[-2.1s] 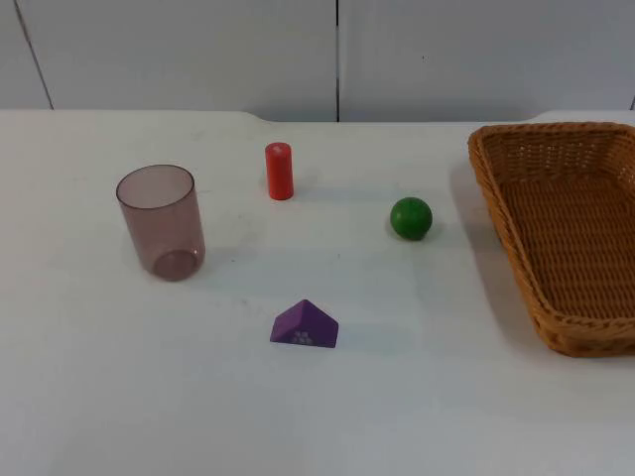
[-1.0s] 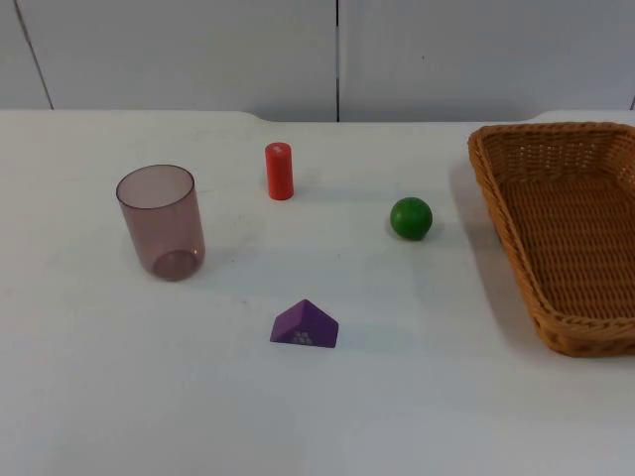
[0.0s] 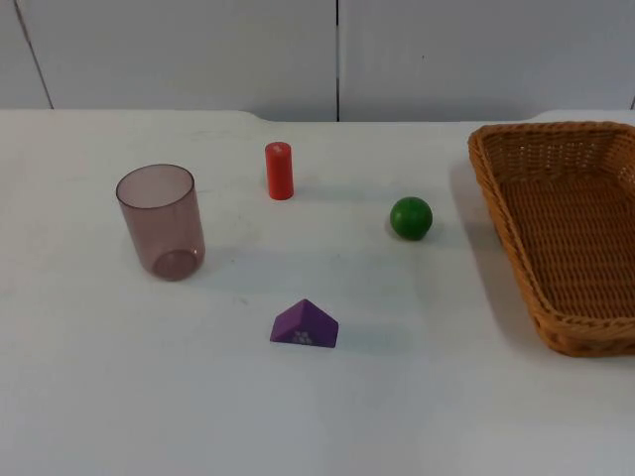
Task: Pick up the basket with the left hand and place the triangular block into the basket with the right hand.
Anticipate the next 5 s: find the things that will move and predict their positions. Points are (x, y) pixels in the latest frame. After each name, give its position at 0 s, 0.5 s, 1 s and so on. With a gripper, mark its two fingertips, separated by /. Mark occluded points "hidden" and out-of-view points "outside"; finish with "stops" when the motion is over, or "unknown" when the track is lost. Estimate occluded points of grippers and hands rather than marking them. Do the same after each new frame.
brown wicker basket: (598, 236) (598, 236) (598, 236) (598, 236) (598, 236) (598, 236) (598, 236) (610, 241) (604, 197) (583, 120) (529, 62)
robot's left gripper: outside outside (383, 114)/(490, 101) (463, 165)/(561, 147) (467, 236)/(557, 220) (503, 255)/(592, 231) (512, 267)/(603, 246) (538, 273)/(592, 262) (549, 272)/(562, 270) (540, 174)/(554, 171) (447, 34)/(461, 31)

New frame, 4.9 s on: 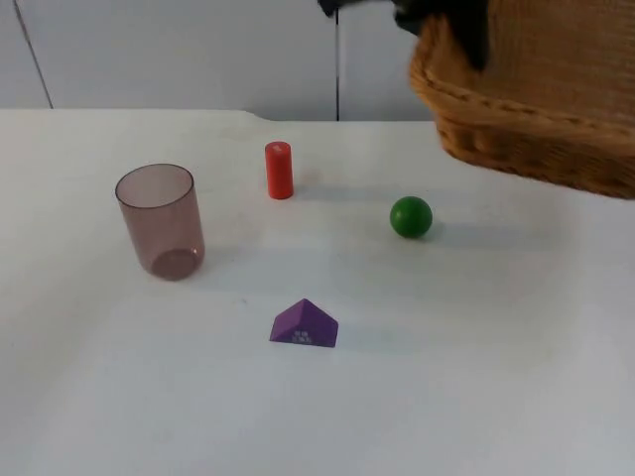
brown wicker basket: (566, 58) (382, 78) (199, 99) (109, 124) (115, 134) (118, 137) (118, 138) (120, 138) (132, 137) (144, 135) (170, 152)
purple triangular block: (305, 325) (305, 325) (305, 325) (305, 325) (305, 325) (305, 325) (305, 325) (314, 315) (360, 262) (407, 210) (523, 131)
robot's left gripper: (480, 53)/(494, 50) outside (77, 61)/(92, 57) outside outside outside outside outside outside outside (38, 174)/(52, 166)
robot's right gripper: outside outside outside outside (473, 240)/(519, 180) (355, 288)/(378, 227) (294, 346)/(314, 283) (298, 364)/(316, 307) (312, 334)/(323, 314) (334, 215)/(356, 201) (531, 141)/(559, 134)

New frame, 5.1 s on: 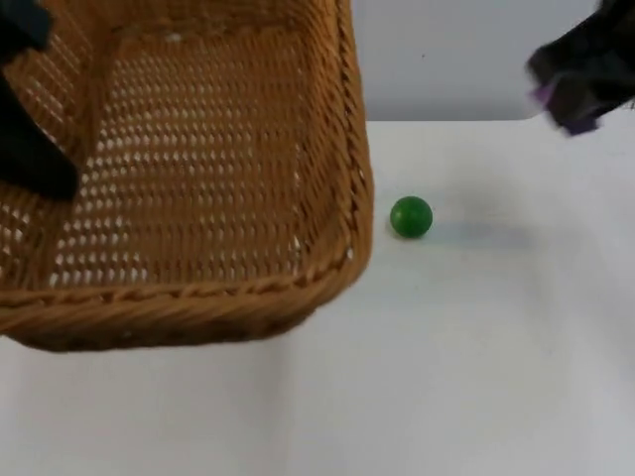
brown wicker basket: (180, 161) (293, 253) (353, 211) (352, 215) (352, 219) (350, 218) (345, 238) (339, 287) (333, 324) (325, 347) (325, 347)
purple triangular block: (567, 107) hidden (403, 42) (398, 102) (394, 163) (390, 184) (384, 207) (374, 256) (365, 292) (357, 318) (357, 318)
robot's left gripper: (57, 192)/(70, 185) (197, 273)/(210, 268) (252, 239)/(264, 234) (252, 239)/(264, 234) (252, 244)/(265, 239) (251, 246)/(263, 241) (250, 243)/(262, 238) (261, 311)/(273, 307) (245, 353)/(256, 349) (241, 374)/(253, 370) (241, 373)/(252, 370)
robot's right gripper: (570, 116)/(600, 109) outside (402, 54)/(435, 44) (387, 171)/(416, 157) (356, 152)/(437, 110) outside outside outside outside stops

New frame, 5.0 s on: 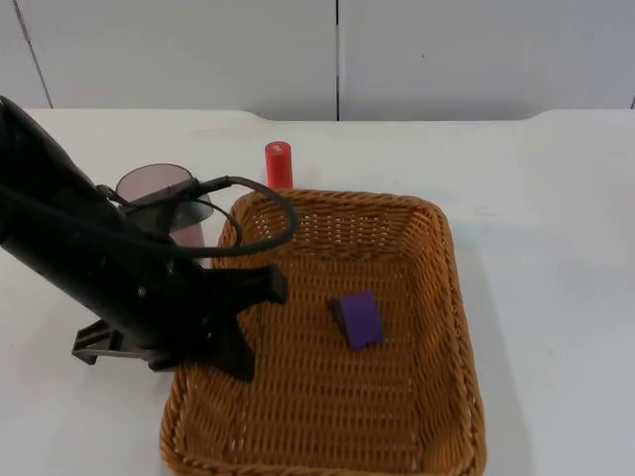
purple triangular block: (357, 318) (353, 318) (347, 318) stops
robot's left gripper: (241, 373)/(252, 370) (239, 375)/(251, 372) (209, 373)/(271, 354) (198, 340)/(288, 312) (148, 91)/(247, 88) outside outside outside outside stops

